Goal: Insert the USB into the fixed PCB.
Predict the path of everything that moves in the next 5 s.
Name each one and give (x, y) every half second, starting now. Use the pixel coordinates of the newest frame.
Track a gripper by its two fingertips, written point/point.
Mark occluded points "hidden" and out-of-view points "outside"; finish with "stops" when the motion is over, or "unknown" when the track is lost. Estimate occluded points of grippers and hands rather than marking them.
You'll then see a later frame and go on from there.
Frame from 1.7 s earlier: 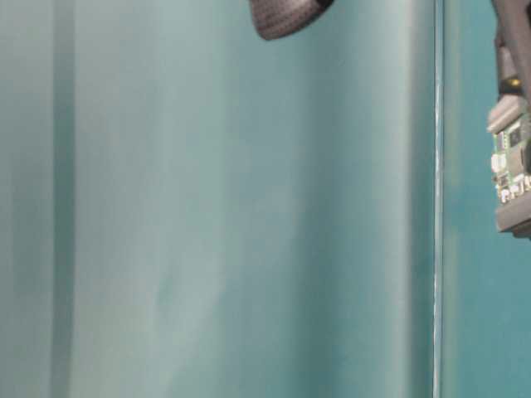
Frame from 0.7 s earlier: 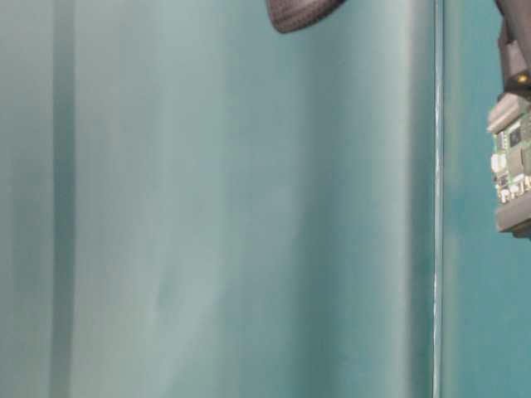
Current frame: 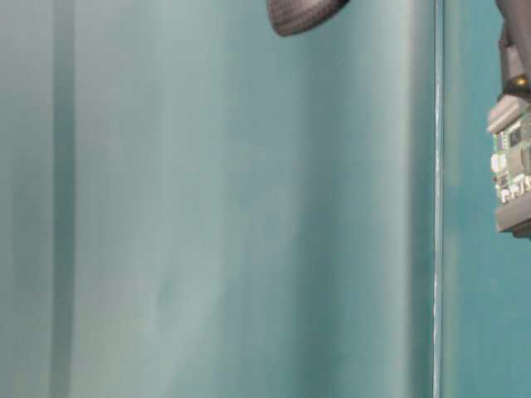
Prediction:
right gripper: outside outside outside outside outside (459, 84)/(472, 81) (428, 64)/(443, 60) (412, 36)/(429, 32) outside outside outside

